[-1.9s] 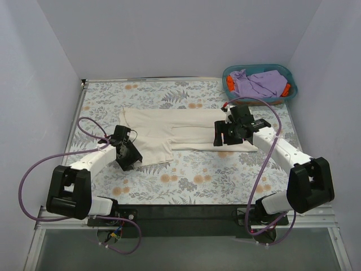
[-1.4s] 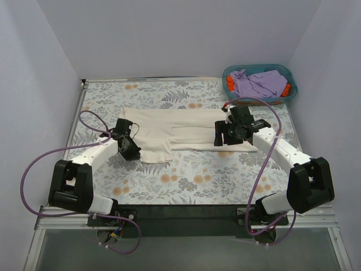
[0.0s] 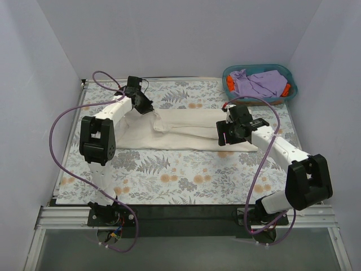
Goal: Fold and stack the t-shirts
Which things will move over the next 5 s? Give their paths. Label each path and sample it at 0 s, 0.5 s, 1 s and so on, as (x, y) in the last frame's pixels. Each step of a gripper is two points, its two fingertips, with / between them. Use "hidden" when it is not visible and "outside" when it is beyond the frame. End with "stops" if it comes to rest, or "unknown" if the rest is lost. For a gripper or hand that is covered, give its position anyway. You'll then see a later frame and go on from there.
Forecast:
cream t-shirt: (186, 130) (186, 130) (186, 130) (186, 130) (186, 130) (186, 130) (186, 130) (188, 129) (183, 142) (184, 146) (184, 146)
robot's left gripper: (152, 110)/(152, 109) (149, 108)/(149, 107) (148, 108)/(148, 107) (146, 110)/(147, 109) (147, 110)/(148, 109) (148, 108)/(154, 102) (130, 125)/(138, 117) (120, 147)/(123, 142) (111, 161)/(113, 157) (110, 148)/(117, 138) (134, 141)/(141, 134)
robot's right gripper: (220, 143)/(231, 141) (223, 142)/(231, 141) (227, 141)/(233, 141) (236, 126)/(242, 127) (233, 123)/(243, 125) (231, 129)/(241, 131) (232, 134)/(241, 135) (233, 148)/(242, 149) (233, 158)/(243, 160) (217, 140)/(227, 140) (175, 132)/(181, 131)

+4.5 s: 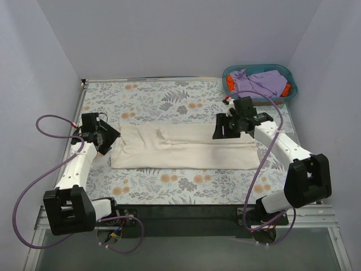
robot's left gripper: (111, 147)/(119, 137) (135, 140)/(142, 134) (138, 143)/(144, 137) (138, 147)/(143, 142) (137, 146)/(141, 142) (132, 130)/(143, 122) (144, 117)/(152, 117) (145, 121)/(150, 121) (148, 123)/(151, 123) (148, 123)/(149, 123) (144, 116)/(145, 116)
robot's right gripper: (213, 138)/(222, 137) (174, 132)/(179, 132) (166, 131)/(170, 131) (168, 133)/(169, 133) (174, 135)/(174, 135) (175, 137)/(176, 137) (175, 137)/(176, 137) (175, 137)/(175, 137) (175, 137)/(175, 137) (174, 135)/(175, 135) (175, 134)/(175, 134)

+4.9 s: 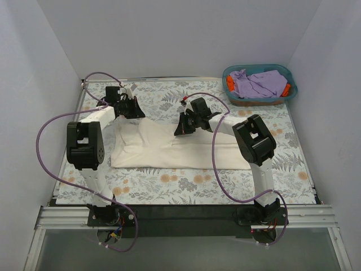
robot's left gripper: (144, 116)/(145, 116) (143, 121)/(144, 121) (139, 126)/(140, 126) (137, 129)/(138, 129) (136, 137)/(137, 136) (133, 142)/(138, 139) (130, 141)/(138, 136) (138, 142)/(142, 140) (137, 147)/(138, 145) (123, 148)/(133, 137) (125, 161)/(131, 154)
robot's right gripper: (175, 134)/(175, 134) (174, 132)/(175, 132) (173, 135)/(174, 135) (171, 138)/(172, 138) (170, 142)/(170, 142) (169, 148)/(171, 147) (171, 151)/(173, 149) (164, 146)/(167, 143) (171, 153)/(174, 151) (192, 151)/(199, 146) (203, 164)/(210, 159)

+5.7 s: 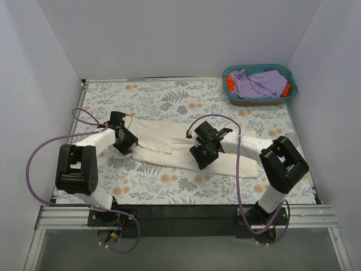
cream t-shirt: (188, 147) (188, 147) (183, 145) (183, 145) (180, 141) (177, 136) stops
robot's left gripper: (130, 151)/(136, 145) (133, 109)/(144, 102) (130, 112)/(142, 104) (153, 127)/(165, 121) (155, 119)/(166, 114) (156, 110)/(172, 106) (143, 108)/(162, 102) (140, 164)/(158, 155) (149, 185)/(163, 176) (156, 192)/(167, 186) (159, 194)/(167, 190)
robot's right gripper: (200, 169)/(206, 164) (173, 169)/(178, 165) (180, 163)/(185, 157) (196, 179)/(202, 173) (186, 181)/(191, 175) (173, 172)/(177, 166) (189, 157)/(196, 151) (212, 164)/(221, 161) (212, 180)/(220, 178) (212, 179)/(218, 178) (211, 179)/(217, 178)

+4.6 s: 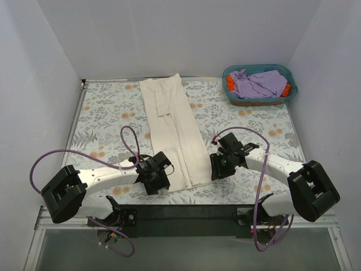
cream t-shirt: (177, 135) (177, 135) (177, 135) (177, 137) (179, 143) (177, 138) (174, 129) (174, 125) stops
robot's left gripper: (158, 193)/(167, 188) (159, 194)/(167, 191) (162, 195)/(166, 194) (165, 195)/(167, 194) (163, 206)/(165, 206) (160, 181)/(162, 181) (152, 153)/(154, 153) (151, 143)/(152, 142) (151, 138)/(152, 138) (148, 140)/(153, 138) (154, 140)/(161, 138)
robot's right gripper: (212, 179)/(218, 178) (211, 179)/(216, 178) (212, 179)/(215, 178) (213, 178)/(213, 178) (217, 190)/(217, 189) (207, 163)/(207, 163) (200, 139)/(201, 139) (199, 132)/(199, 132) (199, 130)/(199, 130) (196, 132)/(201, 131) (189, 128)/(195, 127)

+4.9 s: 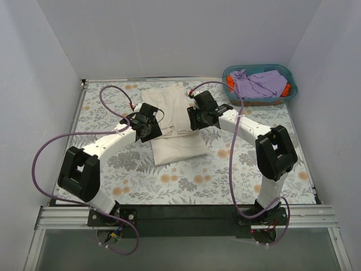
robot's left gripper: (150, 138)/(158, 135) (159, 158)/(162, 157) (160, 158)/(163, 157) (158, 149)/(162, 147) (157, 132)/(159, 131) (152, 132)/(159, 128) (162, 161)/(165, 159) (157, 167)/(159, 166) (169, 145)/(172, 143) (169, 157)/(170, 157) (164, 159)/(165, 158)
robot's right gripper: (191, 128)/(198, 126) (185, 138)/(189, 136) (180, 123)/(184, 122) (183, 119)/(188, 119) (189, 123)/(193, 123) (193, 123)/(197, 123) (191, 136)/(195, 137) (200, 140)/(203, 141) (183, 143)/(185, 143) (179, 156)/(180, 156) (201, 151)/(201, 151)

